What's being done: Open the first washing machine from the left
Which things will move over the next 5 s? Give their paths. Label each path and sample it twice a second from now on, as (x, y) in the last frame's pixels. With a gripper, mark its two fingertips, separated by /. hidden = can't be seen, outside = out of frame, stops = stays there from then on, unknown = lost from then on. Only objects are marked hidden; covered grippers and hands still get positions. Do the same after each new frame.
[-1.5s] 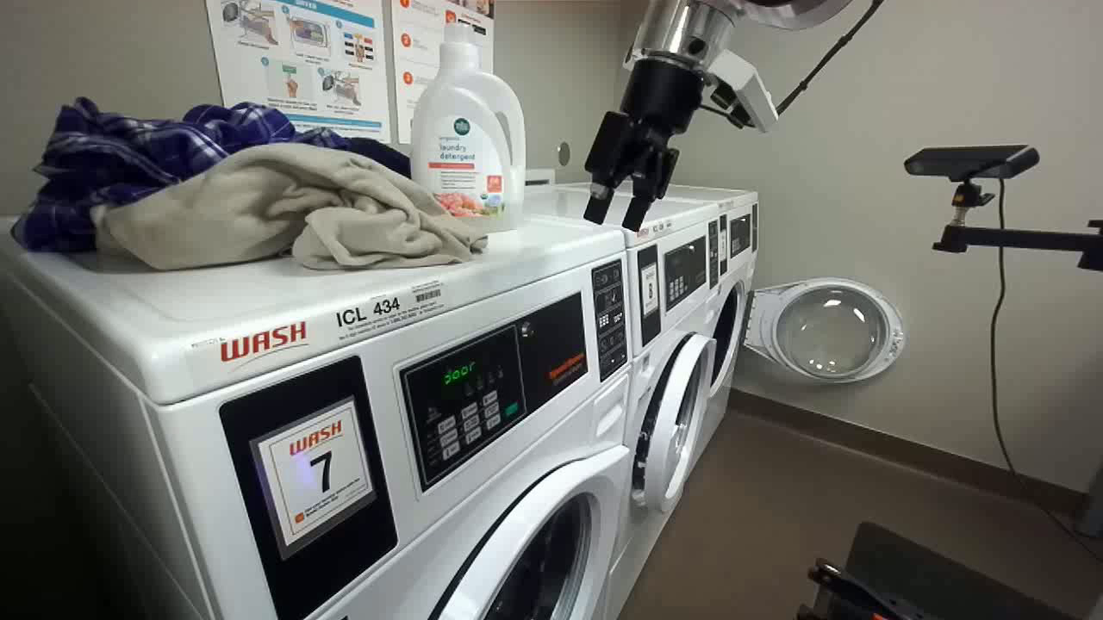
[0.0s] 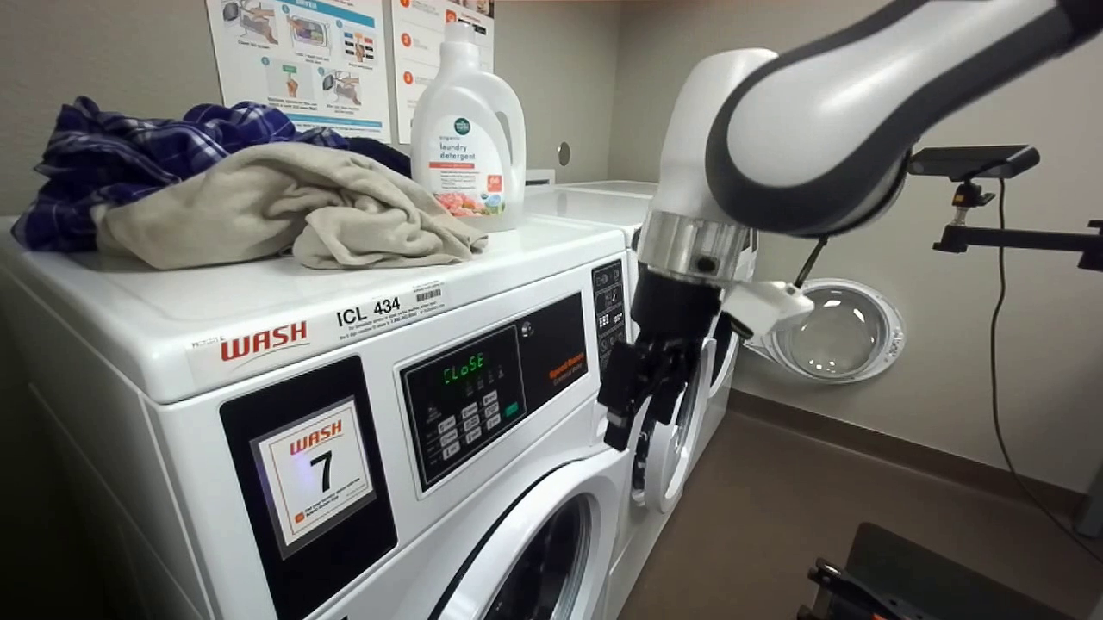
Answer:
white round washer door with glass window: (527, 596) (527, 596) (527, 596) (527, 596) (527, 596) (527, 596) (531, 597) (558, 603) (585, 609) (616, 614) (636, 615)
gripper: (656, 419)/(615, 442) (619, 479)/(574, 512) (588, 544)/(534, 586) (556, 552)/(502, 589) (521, 567)/(459, 599) (524, 560)/(463, 584) (529, 564)/(465, 584) (561, 576)/(497, 604) (619, 573)/outside (695, 514)/(656, 567) (728, 495)/(695, 550)

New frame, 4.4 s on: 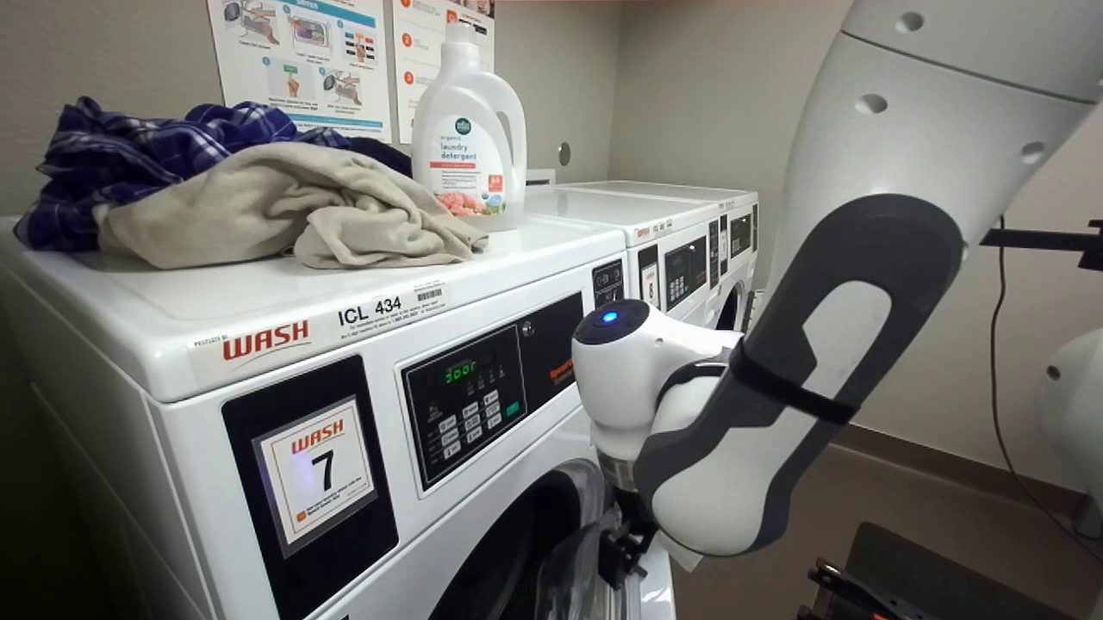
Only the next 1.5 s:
white round washer door with glass window: (608, 613) (637, 615) stops
gripper: (681, 522)/(639, 573) (728, 499)/(695, 554) (706, 468)/(670, 518) (654, 437)/(611, 475)

